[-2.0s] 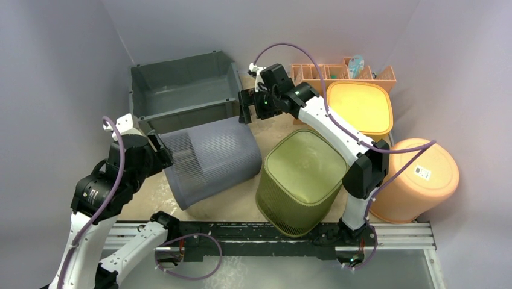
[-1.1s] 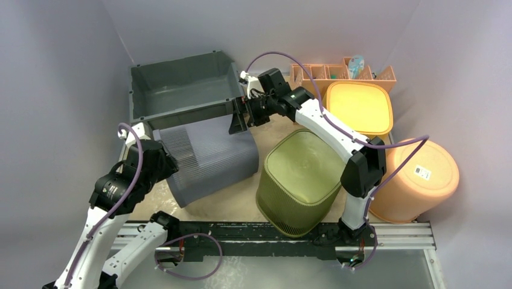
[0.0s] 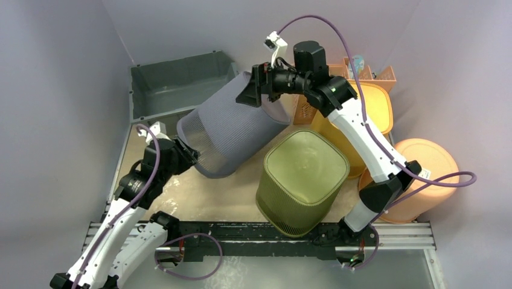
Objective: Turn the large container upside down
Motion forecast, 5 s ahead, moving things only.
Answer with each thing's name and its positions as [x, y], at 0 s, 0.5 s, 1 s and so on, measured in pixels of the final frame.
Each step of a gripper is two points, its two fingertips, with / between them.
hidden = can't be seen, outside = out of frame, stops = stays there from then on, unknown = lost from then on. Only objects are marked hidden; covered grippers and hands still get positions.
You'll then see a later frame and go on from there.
blue-grey ribbed bin: [232, 126] [226, 135] [240, 121] [264, 120] [267, 119] [269, 119] [273, 118] [278, 116] [274, 117] stops
left gripper: [198, 161]/[198, 152] [206, 174]/[209, 167] [224, 161]/[228, 153] [222, 136]/[228, 123] [225, 124]/[231, 113] [229, 113]/[234, 104] [235, 108]/[240, 100] [247, 121]/[250, 112] [241, 123]/[244, 114] [217, 114]/[221, 104] [197, 106]/[202, 95]
right gripper: [237, 101]/[264, 101] [228, 110]/[261, 107] [255, 102]/[284, 109] [267, 95]/[296, 108] [269, 96]/[297, 109] [272, 97]/[300, 111] [275, 98]/[303, 113] [279, 97]/[307, 113] [277, 97]/[304, 112] [273, 97]/[298, 111] [268, 96]/[293, 109]

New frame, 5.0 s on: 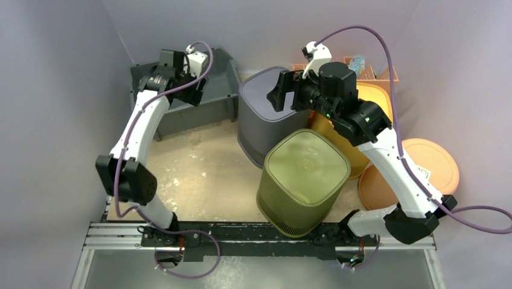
large grey-green crate: [186, 94] [186, 94] [171, 114] [163, 130] [192, 115] [194, 110] [179, 107] [167, 108] [165, 108] [163, 108] [173, 105]
left gripper: [197, 106]/[202, 95] [198, 112]/[203, 101] [196, 119]/[201, 111] [191, 117]/[196, 112] [203, 88]/[209, 83] [191, 80]/[196, 75] [159, 75]/[167, 67] [140, 85]/[147, 75] [138, 93]/[143, 86] [138, 97]/[143, 91] [146, 94]/[152, 89]
right gripper: [268, 97]/[293, 109] [265, 93]/[289, 104] [259, 93]/[280, 101] [255, 94]/[278, 101] [260, 93]/[283, 102] [262, 95]/[284, 105] [265, 97]/[287, 107] [266, 97]/[288, 108] [265, 99]/[288, 109] [265, 102]/[288, 112] [268, 106]/[293, 117]

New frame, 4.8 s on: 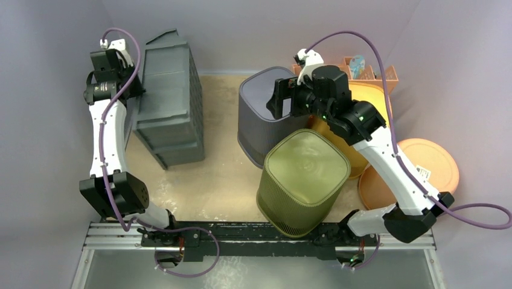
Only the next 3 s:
large grey-green crate: [166, 104] [188, 107] [189, 107] [180, 109] [172, 119] stops
left gripper: [139, 95]/[145, 90] [162, 91]/[168, 85] [158, 94]/[164, 88] [143, 99]/[149, 93] [136, 91]/[144, 85] [166, 97]/[174, 83] [183, 110]/[191, 96]
right gripper: [267, 105]/[292, 116] [270, 107]/[295, 118] [272, 107]/[296, 119] [274, 106]/[298, 119] [280, 100]/[301, 114] [303, 97]/[320, 111] [326, 107]/[342, 119]

